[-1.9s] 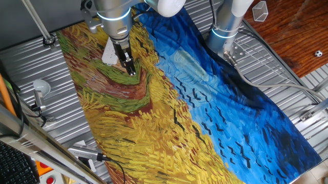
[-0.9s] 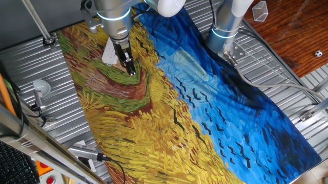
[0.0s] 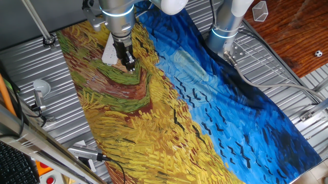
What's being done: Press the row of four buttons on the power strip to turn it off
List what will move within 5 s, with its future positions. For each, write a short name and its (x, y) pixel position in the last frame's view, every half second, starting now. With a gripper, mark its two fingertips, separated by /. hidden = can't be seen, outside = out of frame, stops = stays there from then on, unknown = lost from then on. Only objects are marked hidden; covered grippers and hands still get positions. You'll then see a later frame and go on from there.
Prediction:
left gripper: (128, 66)/(132, 71) (126, 64)/(130, 68) (126, 64)/(130, 68) (125, 63)/(130, 67) (123, 61)/(130, 66) (118, 57)/(126, 62) (112, 50)/(121, 56) (108, 47)/(117, 52) (108, 45)/(118, 51) (110, 40)/(120, 45) (110, 34)/(123, 37)

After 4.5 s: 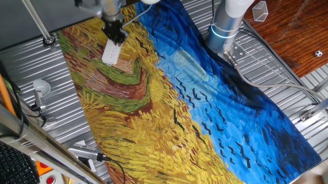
left gripper: (110, 40)/(120, 45) (110, 34)/(123, 37) (110, 33)/(124, 36) (113, 34)/(128, 37) (113, 34)/(128, 36) (112, 34)/(127, 36) stops

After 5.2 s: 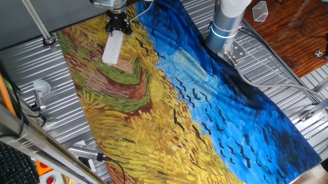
small soccer ball: (318, 54) (317, 51) (314, 45) (311, 39) (307, 35) (305, 33) (303, 31) (299, 30) (298, 30) stops
left gripper: (111, 36)/(126, 38) (110, 35)/(124, 37) (110, 37)/(124, 39) (110, 41)/(124, 43) (110, 41)/(124, 43) (111, 41)/(124, 43) (110, 41)/(124, 43) (109, 40)/(123, 42) (106, 44)/(120, 46) (106, 47)/(120, 49) (107, 47)/(121, 49)
right gripper: (325, 55)/(326, 56) (321, 52)/(323, 54) (318, 46)/(319, 48) (314, 38)/(316, 40) (314, 36)/(315, 38) (312, 35)/(313, 36) (309, 32)/(310, 34) (310, 34)/(311, 36) (313, 39)/(315, 41) (311, 38)/(313, 40) (305, 35)/(307, 36)

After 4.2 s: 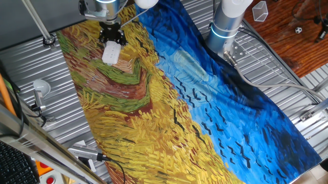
small soccer ball: (298, 30) (297, 30) (296, 29) (294, 28) (290, 26) (287, 23) (285, 20) (283, 17) (282, 17) stops
left gripper: (105, 47)/(119, 49) (106, 47)/(120, 49) (107, 48)/(121, 50) (108, 48)/(122, 50) (108, 48)/(122, 50) (107, 48)/(121, 50) (107, 52)/(121, 54) (107, 55)/(120, 57) stops
right gripper: (315, 40)/(316, 42) (309, 37)/(310, 38) (303, 33)/(305, 35) (297, 30)/(299, 31) (293, 27)/(295, 29) (290, 25)/(291, 27) (290, 21)/(291, 23) (289, 18)/(291, 20) (287, 18)/(288, 20) (285, 18)/(286, 19) (284, 17)/(285, 18)

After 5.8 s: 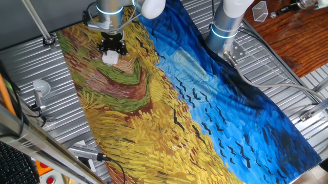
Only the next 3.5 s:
small soccer ball: (273, 15) (264, 15) (260, 17) (261, 18) (264, 17) (268, 17) stops
left gripper: (106, 55)/(120, 57) (106, 55)/(120, 57) (106, 55)/(120, 57) (107, 55)/(120, 57) (106, 55)/(119, 57) (104, 47)/(118, 49) (105, 51)/(117, 53) (105, 56)/(116, 57)
right gripper: (277, 13)/(278, 15) (273, 9)/(274, 11) (291, 9)/(292, 11) (308, 14)/(310, 16) (316, 18)/(317, 19) (319, 20)/(320, 21) stops

